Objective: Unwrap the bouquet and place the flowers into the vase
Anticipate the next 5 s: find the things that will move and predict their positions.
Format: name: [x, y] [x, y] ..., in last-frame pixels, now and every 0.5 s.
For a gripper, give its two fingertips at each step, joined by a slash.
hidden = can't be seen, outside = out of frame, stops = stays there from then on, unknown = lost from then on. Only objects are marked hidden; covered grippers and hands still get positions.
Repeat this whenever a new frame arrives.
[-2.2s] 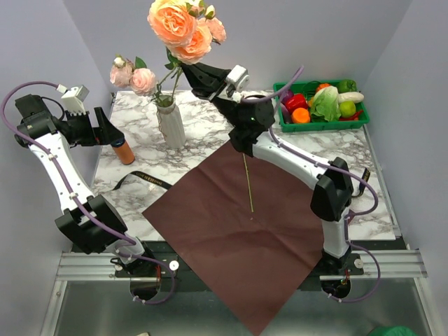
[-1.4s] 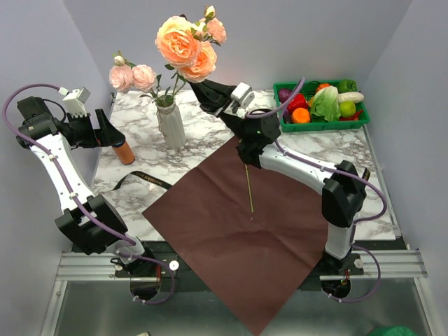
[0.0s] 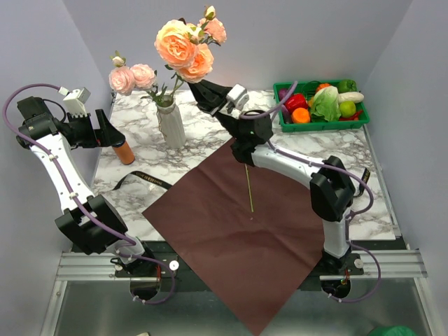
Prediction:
peach rose stem with two blooms: [183, 56] [163, 59] [152, 47] [158, 70] [172, 86] [179, 88] stops
long peach rose stem with bud: [237, 140] [237, 140] [237, 140] [237, 140] [237, 140] [237, 140] [237, 140] [238, 140] [238, 140] [246, 140] [252, 100]
robot's left gripper: [105, 137]/[124, 136] [105, 137]/[124, 136] [105, 137]/[124, 136] [105, 136]/[124, 136] [105, 137]/[124, 136] [106, 136]/[125, 135] [107, 135]/[125, 134] [104, 131]/[122, 133] [105, 132]/[123, 135] [112, 151]/[131, 152] [115, 156]/[134, 158]
robot's right gripper: [184, 72]/[184, 72] [171, 76]/[171, 76] [162, 68]/[162, 68] [163, 94]/[171, 87] [170, 102]/[182, 92] [208, 138]/[217, 132] [241, 150]/[252, 146] [239, 137]/[247, 135] [238, 141]/[244, 139] [246, 144]/[246, 144] [263, 107]/[263, 107]

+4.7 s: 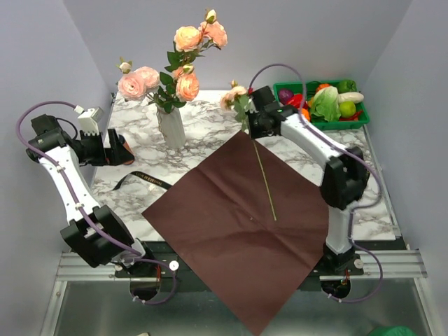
long peach rose stem with bud: [251, 140] [253, 80] [207, 40] [149, 36] [130, 37] [127, 40] [131, 42] [142, 45] [148, 56] [149, 67] [154, 68]
robot's left gripper: [115, 156]/[133, 156] [114, 155]/[134, 157] [108, 135]/[127, 138] [105, 129]/[124, 132] [104, 128]/[123, 132] [102, 128]/[121, 133] [101, 130]/[119, 134] [101, 130]/[119, 134] [101, 130]/[119, 134] [101, 130]/[120, 134] [108, 126]/[127, 132]
robot's right gripper: [251, 137]/[251, 137] [256, 100]/[256, 100] [201, 61]/[201, 61] [157, 58]/[157, 58] [144, 61]/[144, 61] [148, 63]/[148, 63] [149, 74]/[149, 74] [156, 72]/[156, 72] [157, 85]/[163, 80] [166, 91]/[170, 88] [162, 88]/[164, 87]

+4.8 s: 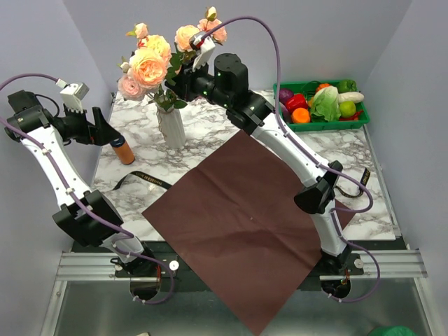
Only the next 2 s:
long peach rose stem with bud: [154, 68] [155, 68] [156, 63] [168, 57] [170, 58]
robot's left gripper: [102, 130]/[120, 134] [135, 112]/[153, 131] [158, 91]/[172, 101] [144, 43]/[166, 52] [132, 80]/[159, 93]
robot's right gripper: [165, 84]/[166, 83] [166, 88]/[170, 85] [199, 94]/[203, 91] [217, 114]/[222, 111] [239, 122]/[249, 117]

